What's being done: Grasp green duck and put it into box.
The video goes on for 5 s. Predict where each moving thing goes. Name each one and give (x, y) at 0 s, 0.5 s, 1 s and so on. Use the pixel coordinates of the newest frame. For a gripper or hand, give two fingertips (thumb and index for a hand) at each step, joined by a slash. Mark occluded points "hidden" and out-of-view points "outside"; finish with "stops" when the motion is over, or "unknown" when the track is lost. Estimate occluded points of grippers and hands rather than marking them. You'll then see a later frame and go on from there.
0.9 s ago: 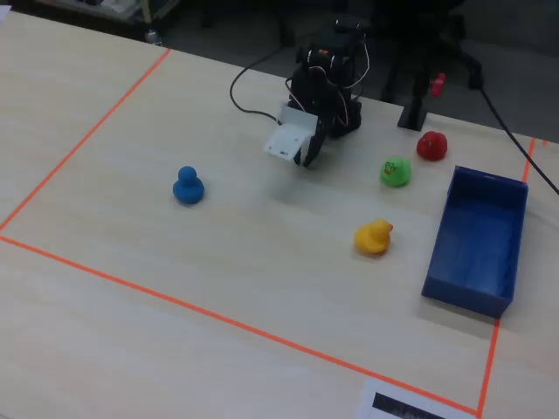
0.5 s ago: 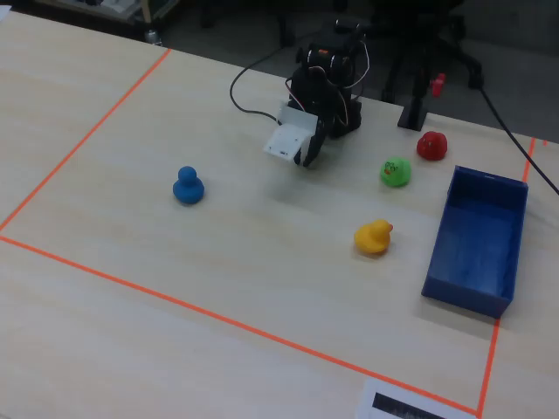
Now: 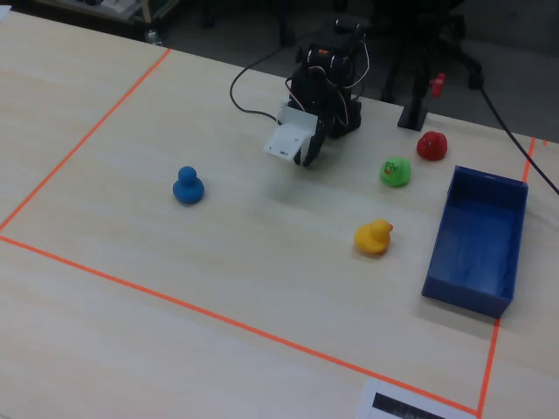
green duck: (396, 172) (396, 172) (396, 172) (396, 172) (396, 172) (396, 172) (396, 172) (396, 172) (396, 172) (396, 172) (384, 161)
human hand on the left: outside outside outside outside outside outside (84, 31)/(75, 44) (91, 27)/(81, 40) (102, 21)/(90, 33) (66, 11)/(54, 18) (66, 6)/(57, 11)
gripper: (299, 167)/(301, 167) (299, 167)/(301, 167) (299, 167)/(301, 167) (299, 167)/(301, 167) (300, 167)/(301, 167) (297, 162)/(310, 167) (312, 121)/(347, 131) (366, 132)/(406, 137) (375, 162)/(411, 168) (374, 170)/(409, 177) (376, 173)/(385, 175)

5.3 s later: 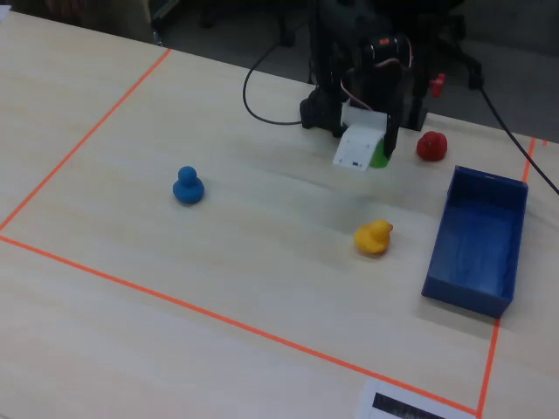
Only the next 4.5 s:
green duck: (376, 153) (438, 148) hidden (490, 223) (480, 226) (464, 230) (461, 228) stops
human hand on the left: (82, 4)/(75, 10) outside (31, 3)/(20, 14) outside outside outside outside outside outside (177, 22)/(171, 32)
gripper: (372, 162)/(379, 164) (439, 145)/(448, 144) (480, 195)/(489, 195) (471, 216)/(506, 219) (426, 182)/(474, 187) (372, 144)/(375, 144) (308, 142)/(308, 142) (288, 164)/(288, 164) (291, 169)/(291, 169) (295, 165)/(295, 165)

